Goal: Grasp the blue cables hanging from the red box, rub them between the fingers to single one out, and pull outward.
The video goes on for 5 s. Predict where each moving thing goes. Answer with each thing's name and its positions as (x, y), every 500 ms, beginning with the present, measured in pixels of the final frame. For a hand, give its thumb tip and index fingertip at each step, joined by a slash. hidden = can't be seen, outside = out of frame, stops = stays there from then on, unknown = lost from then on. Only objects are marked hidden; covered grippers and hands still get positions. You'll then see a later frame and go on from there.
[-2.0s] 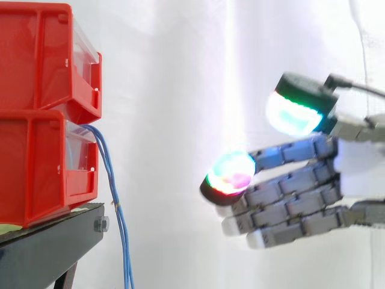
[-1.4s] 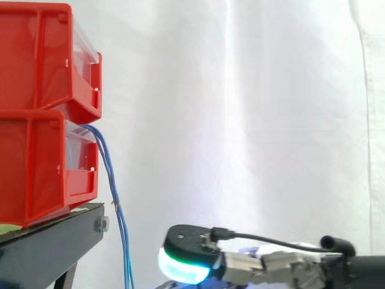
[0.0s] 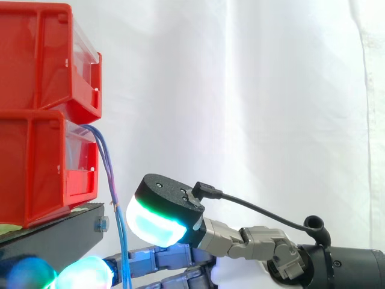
blue cable: (116, 199) (121, 198) (127, 197) (149, 194) (169, 187) (172, 184) (176, 182) (188, 173) (204, 160) (217, 157) (211, 157)
blue cable: (114, 199) (120, 198) (125, 197) (147, 195) (167, 187) (170, 184) (175, 183) (187, 174) (203, 161) (215, 158) (209, 154)
blue cable: (117, 199) (123, 198) (128, 197) (149, 194) (170, 185) (173, 184) (178, 182) (189, 173) (205, 160) (218, 157) (214, 155)
five-fingered robot hand: (140, 226)/(75, 280) (147, 206)/(91, 259) (155, 186)/(108, 237) (164, 169)/(128, 211) (169, 164)/(143, 188) (181, 159)/(154, 196) (187, 173)/(162, 199) (200, 174)/(172, 186) (217, 165)/(184, 166) (208, 132)/(187, 160) (209, 141)/(191, 161)

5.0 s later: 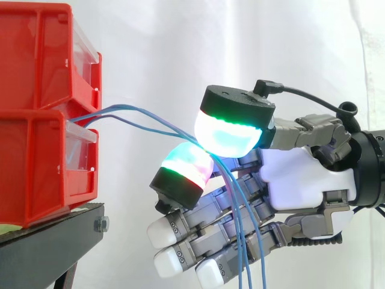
blue cable: (211, 157) (212, 157) (210, 161) (211, 160) (214, 159) (214, 158) (214, 158) (216, 158) (220, 154) (219, 157) (217, 156)
blue cable: (209, 154) (210, 155) (208, 158) (209, 157) (212, 157) (212, 156) (212, 156) (215, 156) (219, 155) (217, 157) (214, 154)
five-fingered robot hand: (209, 141)/(191, 161) (210, 143)/(190, 161) (216, 156)/(190, 164) (224, 164)/(191, 164) (214, 141)/(193, 163) (213, 145)/(194, 163) (218, 150)/(195, 163) (225, 155)/(196, 164) (211, 136)/(199, 162) (212, 140)/(199, 164) (214, 139)/(195, 159)

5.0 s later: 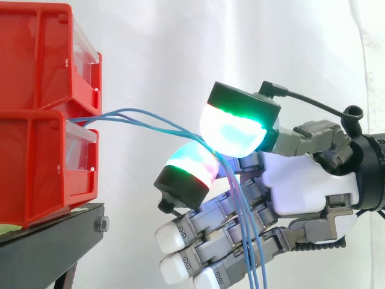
blue cable: (217, 156) (213, 157) (207, 151) (207, 152) (209, 153) (211, 155) (212, 156) (214, 156) (213, 157) (212, 158) (217, 163)
blue cable: (214, 154) (211, 154) (205, 152) (205, 153) (205, 154) (206, 154) (208, 154) (208, 156) (208, 157) (208, 157) (150, 163)
blue cable: (216, 157) (212, 158) (206, 154) (206, 154) (208, 154) (210, 154) (213, 155) (214, 156) (213, 156) (211, 158) (218, 163)
five-fingered robot hand: (214, 139)/(195, 159) (222, 152)/(195, 159) (214, 146)/(188, 158) (212, 144)/(188, 160) (208, 132)/(189, 161) (209, 136)/(190, 160) (212, 140)/(191, 160) (220, 146)/(192, 162) (215, 144)/(193, 162) (219, 153)/(193, 163) (218, 136)/(196, 168)

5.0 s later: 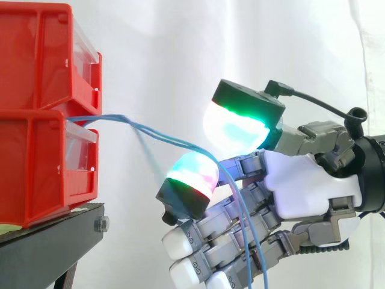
blue cable: (217, 163) (221, 157) (220, 159) (220, 159) (221, 159) (220, 158) (218, 154) stops
blue cable: (150, 163) (129, 179) (128, 179) (129, 179) (130, 178) (129, 177) (126, 177) (125, 178) (125, 177) (125, 177) (120, 180)
blue cable: (218, 163) (221, 157) (219, 161) (220, 161) (220, 160) (219, 159) (217, 156) stops
five-fingered robot hand: (218, 136)/(196, 168) (215, 140)/(203, 167) (221, 151)/(201, 168) (227, 160)/(202, 168) (232, 170)/(202, 169) (234, 173)/(202, 168) (227, 162)/(201, 167) (216, 132)/(203, 167) (216, 124)/(202, 167) (215, 144)/(201, 164) (225, 149)/(200, 161)

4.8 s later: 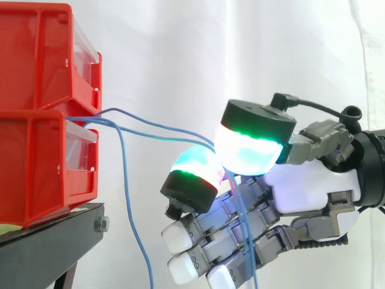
blue cable: (217, 153) (218, 150) (219, 152) (219, 153) (219, 154) (219, 154) (219, 153) (220, 151) (221, 152) (224, 148) (228, 137)
blue cable: (126, 179) (112, 182) (120, 180) (120, 180) (120, 180) (120, 180) (113, 184) (106, 189) stops
blue cable: (217, 155) (220, 154) (221, 154) (217, 155) (217, 157) (216, 157) (171, 168) (108, 183) (112, 184) stops
five-fingered robot hand: (228, 157)/(200, 161) (221, 136)/(201, 161) (215, 137)/(202, 162) (222, 147)/(201, 164) (222, 146)/(201, 165) (222, 146)/(201, 165) (223, 145)/(201, 163) (214, 129)/(201, 161) (208, 125)/(203, 163) (207, 134)/(204, 161) (212, 122)/(207, 148)

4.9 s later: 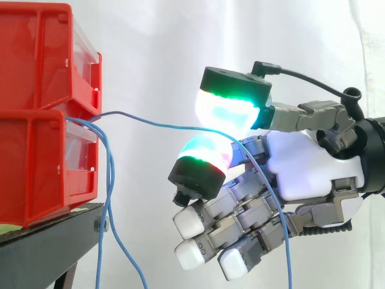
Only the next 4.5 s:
blue cable: (228, 137) (230, 139) (231, 140) (234, 145) (241, 159) (233, 178) stops
five-fingered robot hand: (211, 122)/(207, 148) (216, 124)/(209, 149) (219, 125)/(210, 149) (226, 133)/(218, 157) (242, 154)/(238, 175) (245, 178)/(241, 196) stops

